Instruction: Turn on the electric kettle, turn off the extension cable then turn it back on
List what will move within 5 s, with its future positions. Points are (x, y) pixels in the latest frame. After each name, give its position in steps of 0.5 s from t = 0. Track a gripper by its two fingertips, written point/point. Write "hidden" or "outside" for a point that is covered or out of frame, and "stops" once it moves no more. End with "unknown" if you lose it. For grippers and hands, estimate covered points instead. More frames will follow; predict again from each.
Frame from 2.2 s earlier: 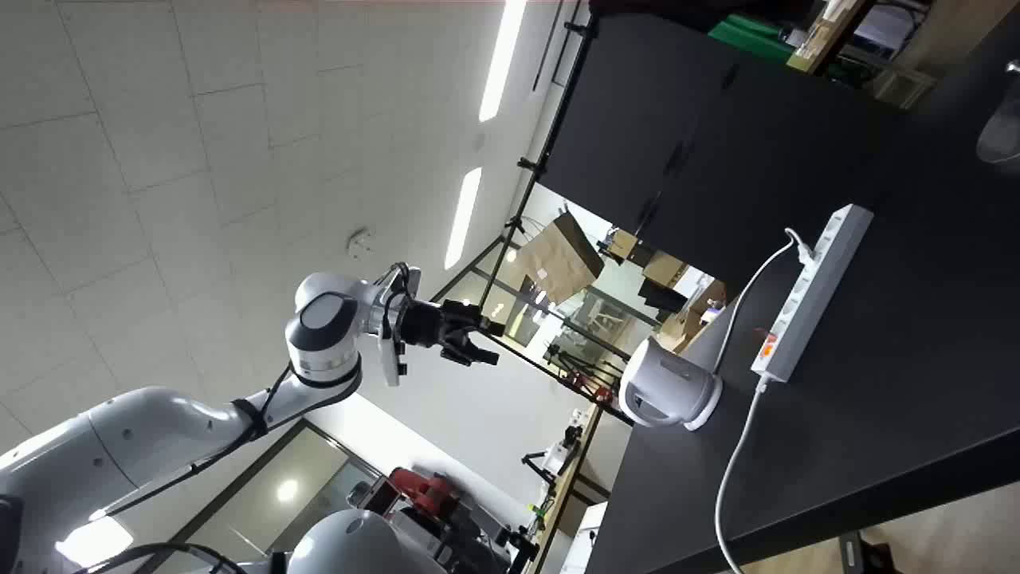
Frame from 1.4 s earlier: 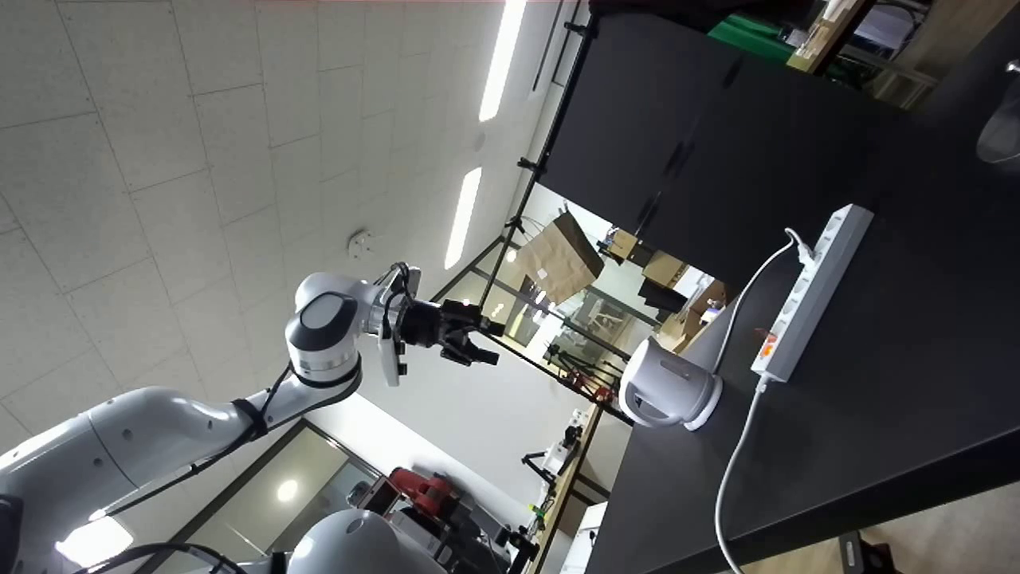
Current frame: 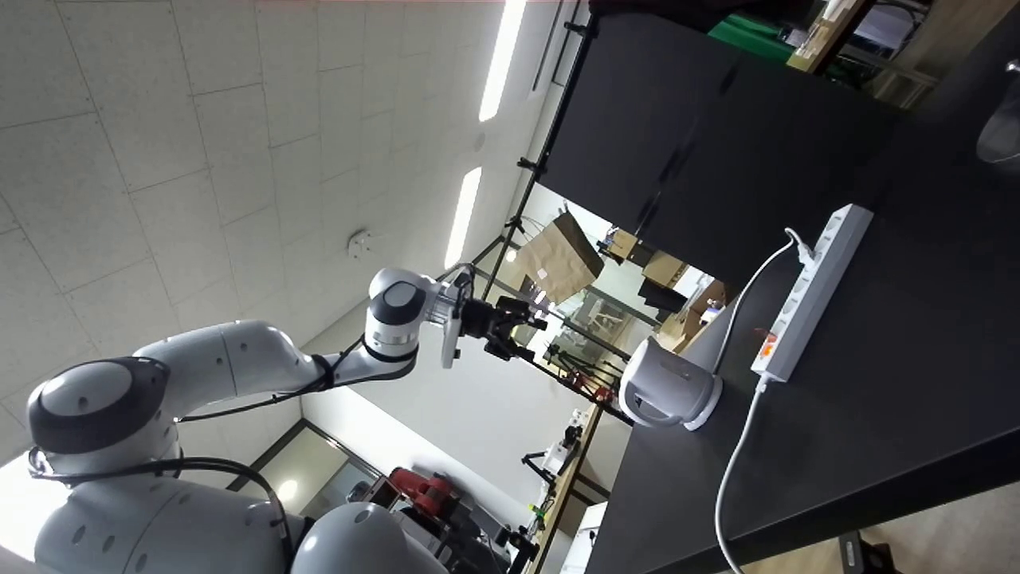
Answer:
gripper: (546, 327)/(535, 355) (553, 338)/(540, 365) (552, 337)/(539, 364) (555, 339)/(542, 367) (574, 351)/(562, 373) (585, 381)/(580, 387) (591, 391)/(591, 391) (598, 395)/(598, 395) (603, 402)/(603, 402) (609, 405)/(609, 405) (613, 404)/(613, 404)

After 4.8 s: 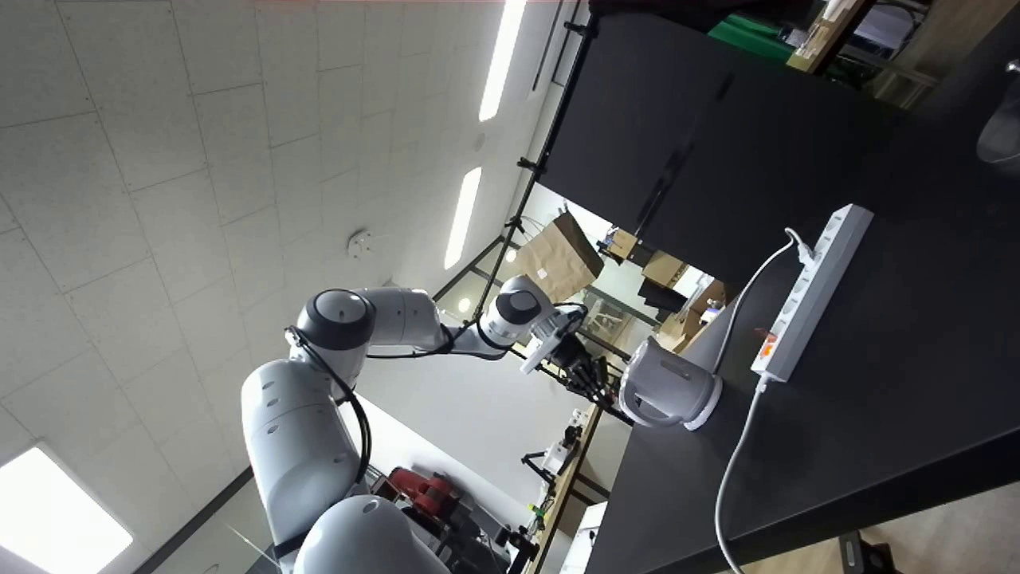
gripper: (612, 406)/(612, 406) (614, 401)/(614, 401) (617, 404)/(617, 404) (617, 405)/(617, 405) (618, 406)/(618, 406) (621, 410)/(621, 410) (601, 397)/(601, 397) (608, 344)/(608, 344) (655, 311)/(655, 311) (667, 320)/(667, 320) (669, 321)/(669, 321)

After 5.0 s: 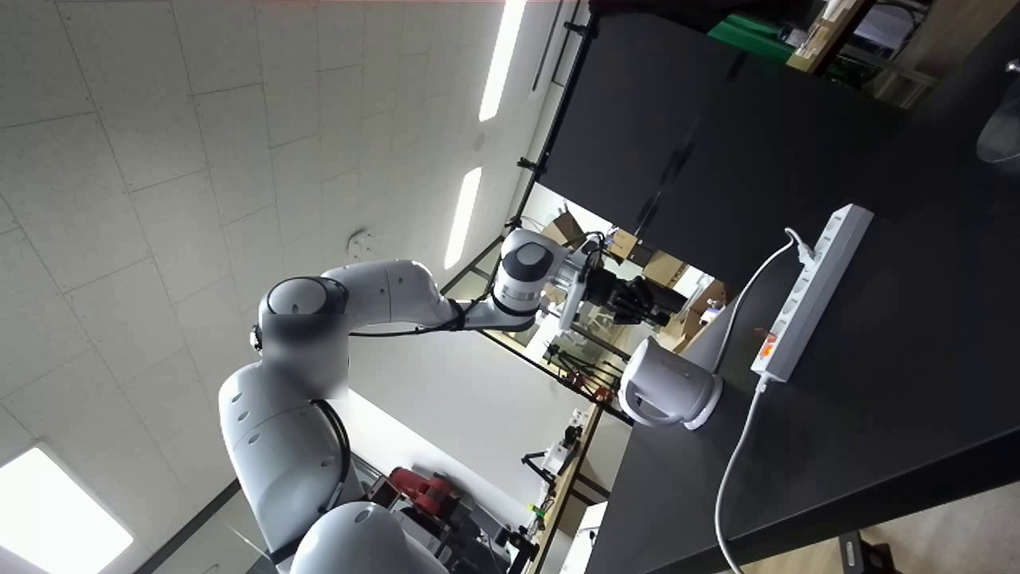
gripper: (669, 321)/(669, 321) (695, 318)/(694, 318) (721, 328)/(720, 328) (723, 331)/(723, 331) (739, 329)/(739, 329) (757, 344)/(757, 344) (763, 351)/(763, 351) (767, 349)/(767, 349) stops

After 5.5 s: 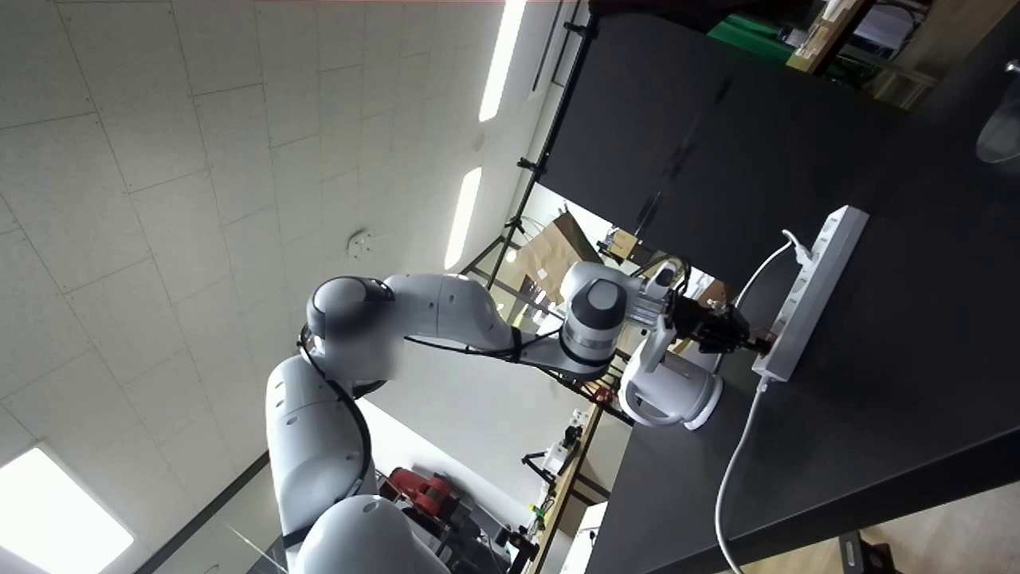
gripper: (769, 347)/(769, 347) (757, 357)/(756, 357) (709, 341)/(709, 341) (688, 328)/(688, 329) (690, 330)/(690, 331) (693, 333)/(693, 333) (713, 336)/(712, 336) (728, 343)/(728, 343) (735, 352)/(735, 352) (742, 352)/(741, 352) (749, 355)/(749, 355)

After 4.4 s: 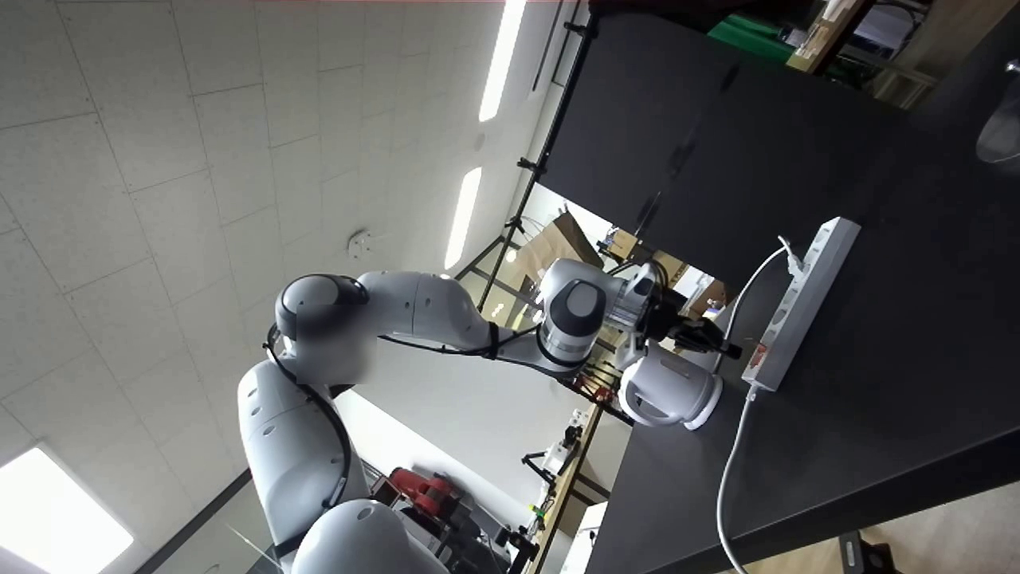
gripper: (740, 352)/(740, 353) (748, 354)/(748, 354) (754, 355)/(754, 355) (759, 357)/(758, 358) (760, 356)/(760, 357) (764, 356)/(764, 356) (765, 356)/(765, 356) (757, 363)/(756, 363) (755, 368)/(754, 368) (740, 360)/(740, 360) (676, 329)/(676, 329)

